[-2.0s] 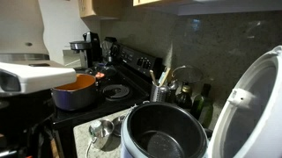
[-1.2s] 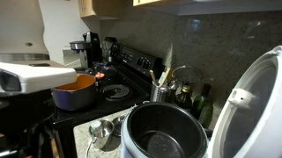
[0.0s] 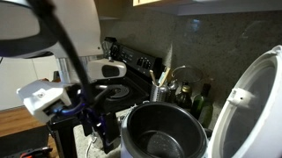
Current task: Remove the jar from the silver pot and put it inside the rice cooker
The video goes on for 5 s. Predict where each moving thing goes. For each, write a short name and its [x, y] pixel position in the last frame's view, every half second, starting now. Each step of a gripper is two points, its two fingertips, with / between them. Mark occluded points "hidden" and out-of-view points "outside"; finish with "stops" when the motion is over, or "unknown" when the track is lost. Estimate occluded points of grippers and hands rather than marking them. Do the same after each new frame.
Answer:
gripper: [109, 149]/[90, 135] [108, 134]/[86, 126] [100, 126]/[80, 120] [99, 126]/[78, 120] [101, 127]/[82, 120] [101, 123]/[84, 116] [98, 128]/[83, 119] [102, 129]/[88, 120] [105, 130]/[91, 122] [106, 128]/[95, 122] [104, 126]/[101, 124]

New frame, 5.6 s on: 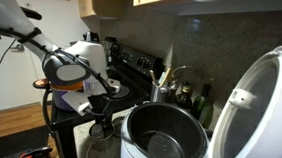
small glass spice jar with silver lid: [99, 136] [99, 136] [99, 136] [99, 136] [100, 136] [101, 135] [102, 132] [106, 119] [111, 105] [116, 90] [126, 86]
gripper: [105, 129]/[99, 124] [104, 129]/[93, 119] [102, 130]/[91, 120] [102, 132]/[92, 122] [101, 134]/[93, 126] [99, 133]/[95, 128] [101, 130]/[96, 125] [107, 114]/[102, 110] [111, 98]/[106, 95] [115, 82]/[111, 80] [123, 76]/[120, 74]

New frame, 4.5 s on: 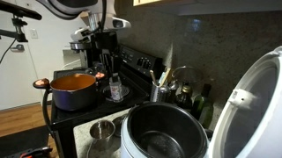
small glass spice jar with silver lid: [116, 90] [127, 86] [142, 93] [150, 112] [152, 126] [150, 135] [148, 143] stops
gripper: [116, 82]/[111, 79] [124, 77]/[121, 75] [138, 83]/[135, 80] [148, 104]/[145, 99] [150, 125]/[147, 118] [148, 137]/[145, 129] [149, 140]/[144, 127] [151, 134]/[144, 119] [150, 110]/[143, 100] [133, 88]/[127, 83] [109, 78]/[105, 74]

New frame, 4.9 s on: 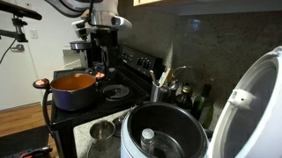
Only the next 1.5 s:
gripper: [112, 78]/[107, 75] [97, 78]/[92, 73] [75, 82]/[71, 76] [73, 82]/[69, 76]

